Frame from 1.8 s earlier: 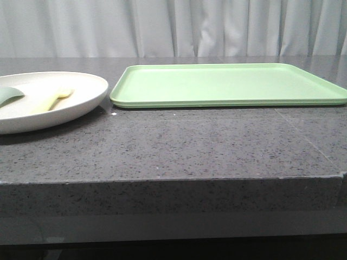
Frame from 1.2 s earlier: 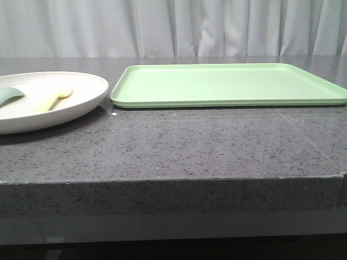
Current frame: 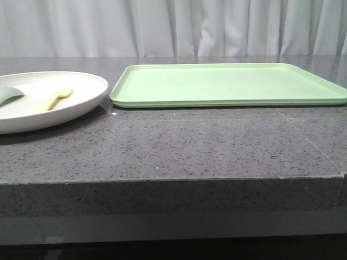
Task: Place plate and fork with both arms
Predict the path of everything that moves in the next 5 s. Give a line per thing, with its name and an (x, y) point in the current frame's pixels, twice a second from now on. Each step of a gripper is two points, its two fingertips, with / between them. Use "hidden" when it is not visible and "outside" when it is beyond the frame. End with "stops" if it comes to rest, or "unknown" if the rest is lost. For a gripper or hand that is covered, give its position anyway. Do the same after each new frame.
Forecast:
cream round plate: (26, 102) (26, 102) (26, 102) (26, 102) (26, 102) (26, 102) (27, 101) (27, 102) (26, 102) (15, 96) (21, 52)
yellow plastic fork: (51, 100) (51, 100) (51, 100) (51, 100) (51, 100) (52, 100) (52, 100) (51, 100) (49, 100) (37, 98) (47, 53)
grey-green spoon: (3, 98) (3, 98) (3, 98) (3, 98) (3, 98) (3, 98) (4, 97) (4, 97) (5, 96) (0, 85) (1, 46)

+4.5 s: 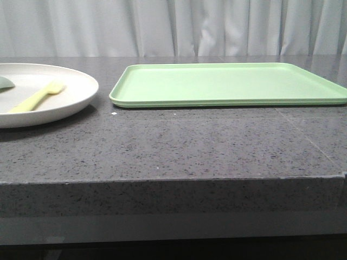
cream round plate: (14, 95) (23, 49) (111, 18) (204, 40) (222, 56) (224, 75) stops
yellow plastic fork: (36, 98) (49, 49) (137, 18) (219, 43) (235, 58) (236, 76) stops
grey-green spoon: (0, 84) (2, 43) (86, 16) (175, 40) (194, 58) (196, 73) stops
robot's left gripper: outside outside (51, 11)/(52, 10) (147, 45)/(148, 44) (164, 58)/(165, 57) (162, 70)/(166, 68) (155, 71)/(166, 65) (120, 14)/(128, 12) outside outside outside

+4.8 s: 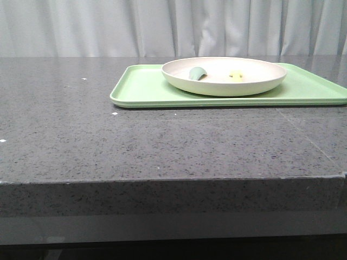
yellow plastic fork: (236, 77) (236, 77) (236, 77) (236, 77) (235, 75) (234, 74) (232, 51) (272, 41) (292, 53) (300, 72) (305, 78)
robot's right gripper: outside outside (233, 31)/(266, 39) (223, 70)/(253, 76) (231, 77)/(249, 80) (235, 79)/(244, 80) (236, 54)/(242, 55) (276, 36)/(282, 37) (301, 56)/(307, 57) (305, 73)/(312, 73) (311, 77)/(321, 77)

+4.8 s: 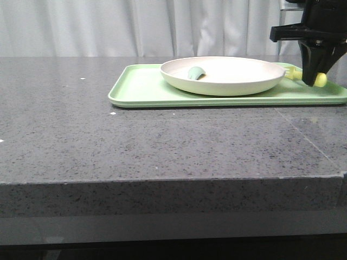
yellow plastic fork: (305, 76) (304, 81) (303, 87) stops
robot's right gripper: (311, 76)/(318, 76) (309, 77)/(325, 76) outside outside outside outside outside stops

